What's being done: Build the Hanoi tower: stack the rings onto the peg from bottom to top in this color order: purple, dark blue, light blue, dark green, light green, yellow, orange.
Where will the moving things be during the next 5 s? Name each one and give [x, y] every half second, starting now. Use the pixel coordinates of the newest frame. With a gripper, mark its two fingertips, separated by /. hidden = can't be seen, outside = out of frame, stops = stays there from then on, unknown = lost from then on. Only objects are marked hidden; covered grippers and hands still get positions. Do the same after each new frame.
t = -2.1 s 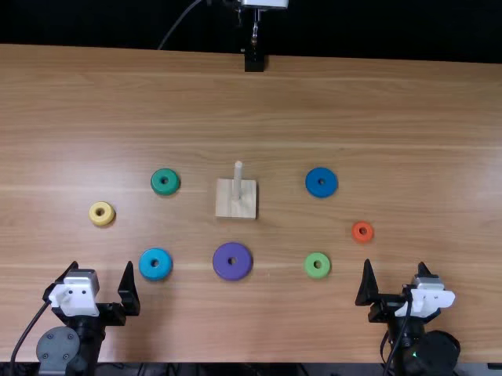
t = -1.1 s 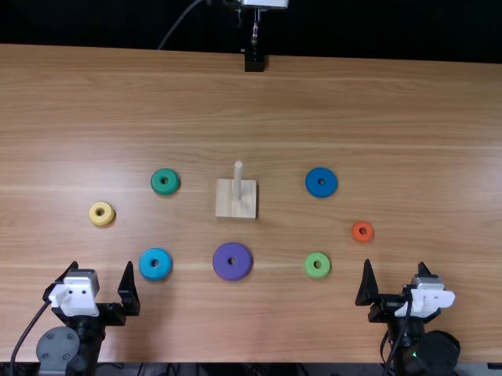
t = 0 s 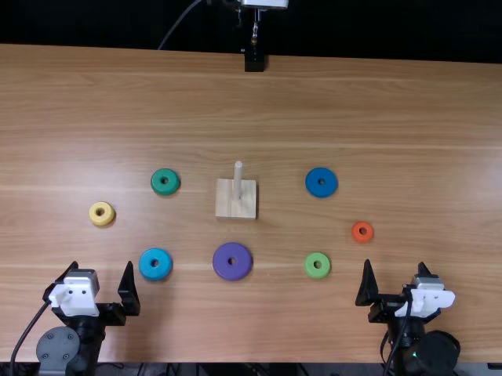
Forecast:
robot's right gripper: [367, 261]/[418, 262] [361, 259]/[415, 254] [313, 263]/[364, 239] [277, 268]/[323, 238] [257, 281]/[298, 253] [225, 273]/[267, 251] [211, 278]/[252, 255] [207, 276]/[247, 254] [206, 276]/[245, 255] [196, 265]/[236, 244] [204, 262]/[243, 241]

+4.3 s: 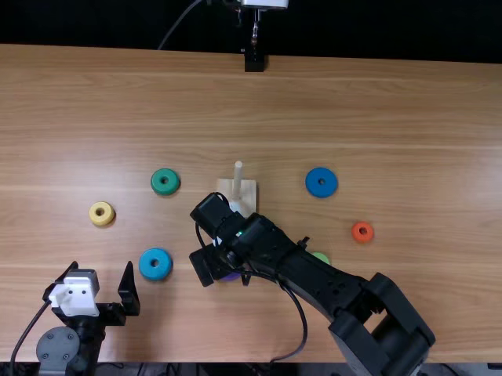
purple ring: [232, 261] hidden hidden hidden hidden [232, 261] hidden hidden [223, 210] [232, 191] [238, 172]
robot's right gripper: [200, 270]/[240, 249] [201, 262]/[240, 241] [216, 273]/[255, 252] [218, 276]/[257, 254] [214, 270]/[255, 249] [217, 270]/[250, 253] [211, 262]/[245, 244] [216, 254]/[255, 235] [207, 233]/[249, 213] [209, 207]/[250, 186] [220, 186]/[261, 166]

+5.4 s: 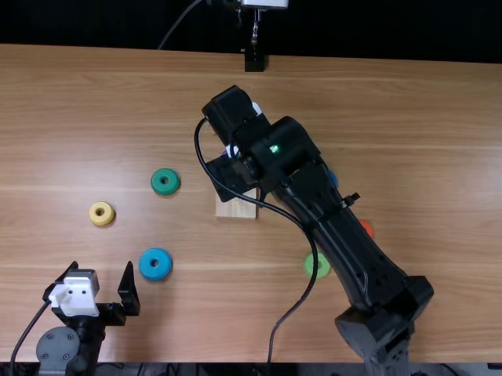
purple ring: [240, 163] hidden hidden hidden [244, 177] [242, 186] [241, 192] stops
robot's right gripper: [221, 177]/[260, 157] [217, 174]/[256, 154] [216, 174]/[254, 154] [222, 171]/[260, 151] [222, 173]/[265, 152] [217, 164]/[264, 141] [237, 162]/[288, 140] [292, 175]/[344, 163] [309, 179]/[360, 171] [297, 174]/[344, 170] [302, 166]/[346, 167]

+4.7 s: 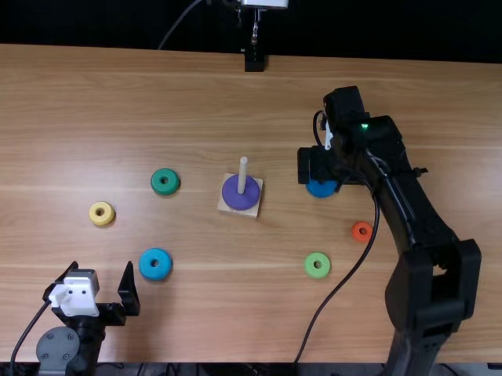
dark blue ring: [322, 182] [322, 182] [322, 182] [322, 182] [322, 182] [318, 178] [307, 167] [294, 158] [267, 155] hidden hidden
robot's right gripper: [301, 171]/[346, 171] [301, 164]/[345, 165] [299, 173]/[342, 173] [299, 176]/[341, 177] [299, 181]/[339, 181] [303, 178]/[334, 179] [288, 172]/[322, 168] [273, 154]/[309, 147] [243, 154]/[279, 142] [229, 162]/[265, 148] [226, 165]/[261, 151]

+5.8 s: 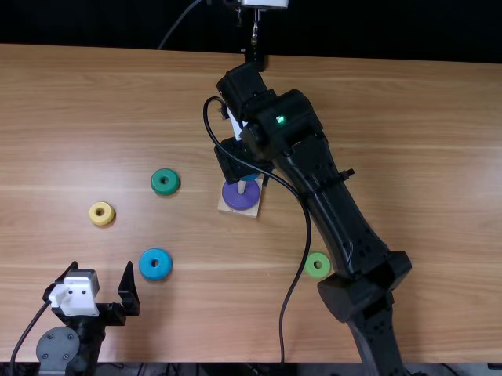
dark blue ring: [246, 164] [245, 160] [245, 159] [246, 164] [246, 175] [243, 191] stops
robot's right gripper: [225, 168]/[259, 154] [222, 160]/[257, 146] [222, 160]/[257, 147] [222, 163]/[257, 149] [225, 172]/[259, 158] [221, 174]/[264, 157] [205, 142]/[251, 125] [270, 129]/[322, 119] [362, 117]/[418, 119] [383, 184]/[441, 186] [378, 237]/[432, 239]

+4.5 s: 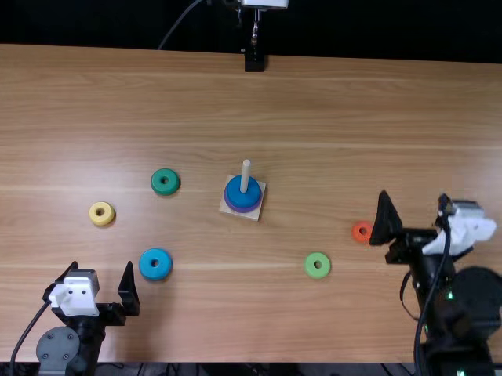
robot's left gripper: [80, 264]/[131, 264] [80, 264]/[131, 264] [80, 264]/[131, 264] [80, 264]/[131, 264] [80, 264]/[131, 264] [80, 264]/[131, 264] [81, 264]/[131, 264] [81, 264]/[132, 264] [65, 263]/[119, 261] [62, 252]/[117, 246] [84, 264]/[135, 262]
robot's right gripper: [383, 189]/[441, 191] [377, 239]/[431, 241] [371, 252]/[424, 253] [369, 255]/[420, 257] [367, 259]/[418, 260] stops

